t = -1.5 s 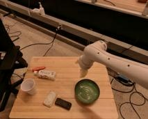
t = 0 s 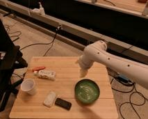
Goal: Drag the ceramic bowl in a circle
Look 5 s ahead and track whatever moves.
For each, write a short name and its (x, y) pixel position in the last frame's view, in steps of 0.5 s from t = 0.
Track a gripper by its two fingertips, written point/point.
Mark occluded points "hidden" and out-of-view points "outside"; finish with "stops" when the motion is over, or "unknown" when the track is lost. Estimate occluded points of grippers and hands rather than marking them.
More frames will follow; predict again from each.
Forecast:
green ceramic bowl: (87, 92) (87, 92) (87, 92) (87, 92) (87, 92) (87, 92) (87, 92) (88, 92) (87, 90) (86, 88) (86, 88)
robot's right gripper: (82, 77)/(77, 64) (82, 78)/(77, 65) (82, 82)/(78, 69) (85, 86)/(81, 73) (85, 87)/(83, 74) (86, 88)/(84, 76) (87, 85)/(86, 79) (89, 83)/(89, 82) (92, 84)/(92, 83) (93, 78)/(93, 77) (80, 79)/(80, 78)

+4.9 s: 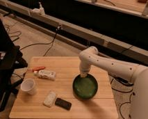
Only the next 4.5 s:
green ceramic bowl: (85, 87) (91, 91) (96, 96) (88, 86) (81, 94) (90, 94) (92, 90) (82, 90) (82, 97) (90, 95)
robot's right gripper: (82, 77)/(82, 76) (80, 86)/(80, 85) (97, 85)/(97, 84) (87, 77)/(87, 76) (79, 85)/(79, 84) (92, 89)/(92, 88) (93, 80)/(93, 79) (80, 78)/(80, 78) (81, 88)/(81, 87) (89, 82)/(89, 81)

